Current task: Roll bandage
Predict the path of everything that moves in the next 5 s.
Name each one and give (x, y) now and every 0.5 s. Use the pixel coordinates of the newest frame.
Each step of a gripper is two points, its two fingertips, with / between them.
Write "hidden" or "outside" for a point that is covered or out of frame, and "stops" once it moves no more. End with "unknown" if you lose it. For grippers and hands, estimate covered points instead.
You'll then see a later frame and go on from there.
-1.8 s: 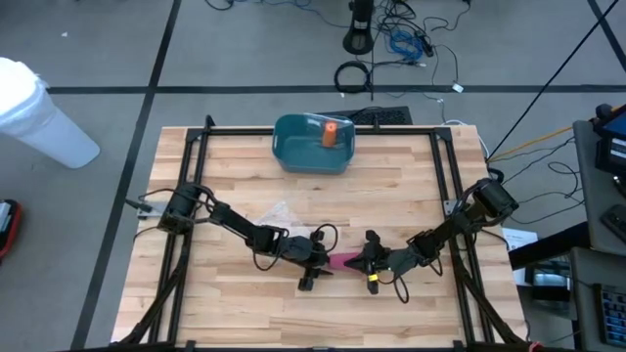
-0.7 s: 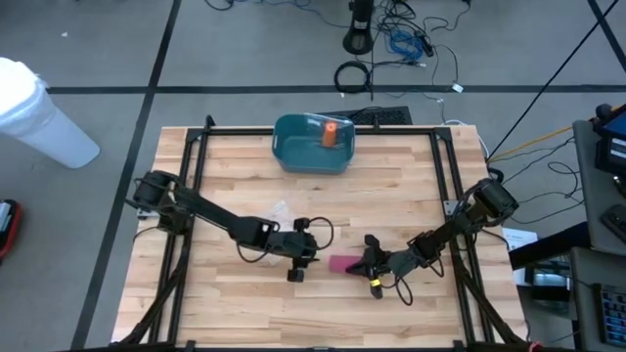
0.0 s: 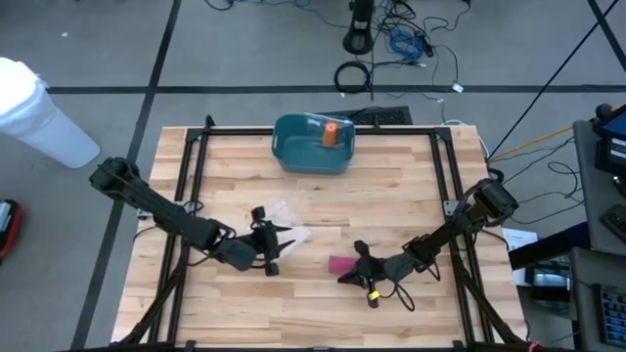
clear zip bag: (280, 232) (280, 232) (285, 234) (290, 236) (294, 239) (295, 239) (295, 240) (296, 241) (298, 241) (301, 242) (306, 242)
robot's left gripper: (293, 228)/(295, 239) (281, 228)/(284, 238) (276, 234)/(279, 244) (275, 234)/(278, 244) (266, 225)/(270, 234) (266, 221)/(271, 230) (265, 220)/(271, 229) (266, 218)/(271, 227) (267, 212)/(272, 220) (267, 211)/(272, 220) (271, 215)/(276, 224)
robot's right gripper: (339, 280)/(339, 280) (317, 265)/(316, 257) (301, 250)/(299, 238) (297, 247)/(294, 238) (311, 255)/(310, 251) (297, 237)/(294, 225) (289, 225)/(286, 214) (285, 221)/(283, 209) (292, 220)/(291, 210) (294, 220)/(293, 218) (295, 217)/(295, 217)

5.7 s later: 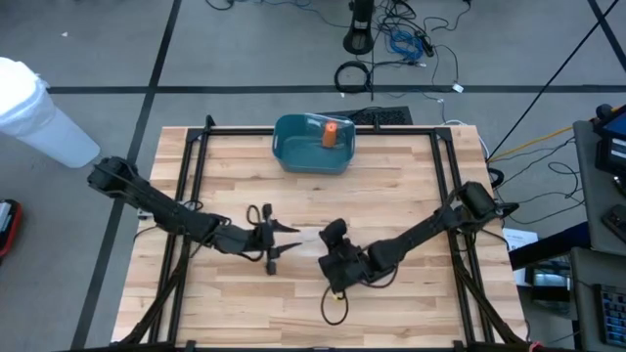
clear zip bag: (314, 242) (317, 243) (317, 243) (320, 239) (324, 227) (324, 225) (327, 232) (328, 230) (328, 229) (323, 224) (325, 223)
robot's left gripper: (299, 230)/(300, 242) (319, 237)/(319, 248) (318, 231)/(319, 241) (318, 241)/(318, 241) (314, 224)/(314, 224) (313, 225)/(313, 225) (314, 229)/(314, 229) (310, 226)/(310, 226) (318, 232)/(318, 232) stops
robot's right gripper: (320, 233)/(320, 233) (328, 239)/(328, 239) (329, 241)/(329, 241) (330, 239)/(330, 239) (328, 245)/(328, 245) (332, 238)/(332, 237) (331, 249)/(333, 238) (338, 258)/(339, 247) (325, 248)/(326, 242) (329, 243)/(329, 243) (329, 255)/(330, 250)

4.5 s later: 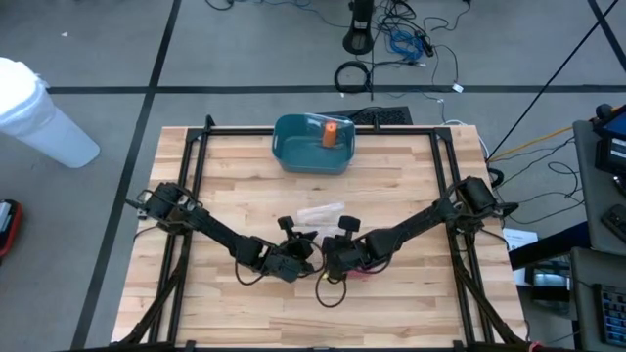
pink bandage roll: (354, 267) (354, 267) (354, 267) (354, 267) hidden (342, 261) (337, 257) stops
robot's left gripper: (317, 231)/(317, 231) (318, 230)/(318, 230) (320, 232)/(320, 232) (321, 234)/(321, 234) (322, 234)/(322, 234) (321, 239)/(321, 239) (321, 245)/(321, 245) (322, 249)/(322, 249) (325, 254)/(325, 254) stops
robot's right gripper: (329, 243)/(329, 243) (329, 255)/(330, 250) (349, 272)/(350, 254) (352, 275)/(353, 259) (348, 271)/(350, 267) (340, 264)/(342, 261) (332, 261)/(334, 259) (335, 258)/(338, 256) (333, 259)/(335, 257) (330, 262)/(335, 257) (341, 269)/(347, 261)

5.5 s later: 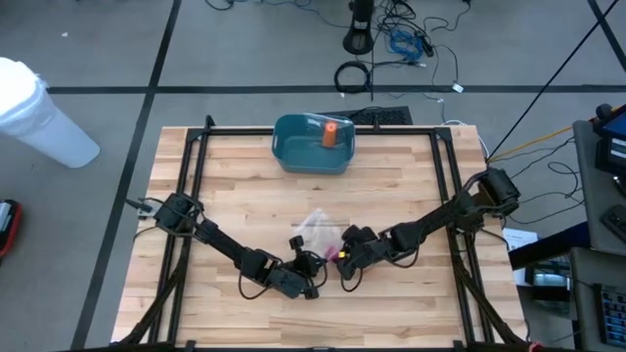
pink bandage roll: (339, 259) (341, 265) (341, 266) (339, 263) (328, 250) (323, 243) (332, 247) (338, 256) (335, 253) stops
clear zip bag: (319, 234) (324, 233) (325, 233) (323, 233) (317, 236) (317, 238) (323, 242) (335, 254) (339, 253) (336, 252) (334, 250)
robot's left gripper: (327, 260)/(327, 260) (327, 259)/(327, 259) (326, 259)/(326, 259) (326, 259)/(326, 259) (326, 261)/(326, 261) (327, 262)/(327, 262) (325, 264)/(325, 264) (327, 258)/(327, 258) (322, 240)/(322, 240) stops
robot's right gripper: (334, 260)/(341, 251) (338, 264)/(343, 255) (361, 287)/(365, 280) (348, 283)/(350, 280) (337, 267)/(338, 266) (329, 258)/(329, 258) (335, 277)/(336, 275) (355, 283)/(355, 277) (359, 277)/(359, 271) (349, 261)/(352, 242) (345, 251)/(346, 246)

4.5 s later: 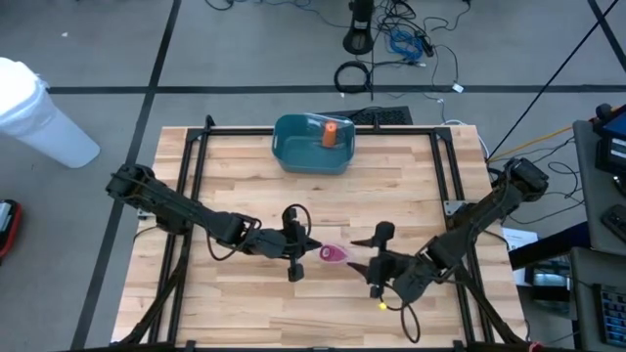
pink bandage roll: (333, 253) (333, 251) (338, 246) (349, 247) (350, 248) (348, 252) (349, 252) (344, 249) (335, 253) (332, 255) (330, 257)
robot's left gripper: (321, 244)/(321, 244) (321, 244)/(321, 244) (319, 236)/(320, 242) (302, 227)/(304, 237) (306, 234)/(307, 244) (318, 235)/(319, 245) (318, 238)/(319, 248) (318, 242)/(318, 243) (317, 244)/(317, 244) (313, 247)/(313, 247) (314, 251)/(314, 251)
robot's right gripper: (349, 261)/(352, 242) (345, 251)/(346, 246) (351, 244)/(351, 244) (358, 244)/(358, 244) (358, 244)/(358, 244) (354, 246)/(354, 246) (355, 246)/(355, 246) (356, 245)/(356, 245) (356, 252)/(356, 252) (343, 263)/(343, 251) (319, 256)/(319, 246)

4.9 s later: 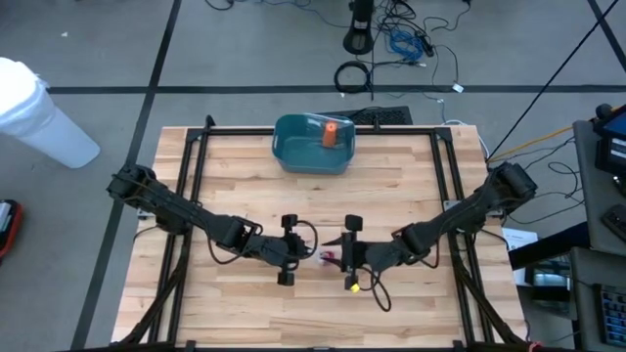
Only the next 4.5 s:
robot's right gripper: (323, 256)/(323, 245) (312, 256)/(312, 249) (311, 252)/(311, 250) (310, 252)/(310, 246) (313, 248)/(313, 247) (324, 252)/(324, 252) (339, 260)/(339, 260) (351, 272)/(351, 272) (341, 276)/(341, 263) (330, 265)/(329, 257)

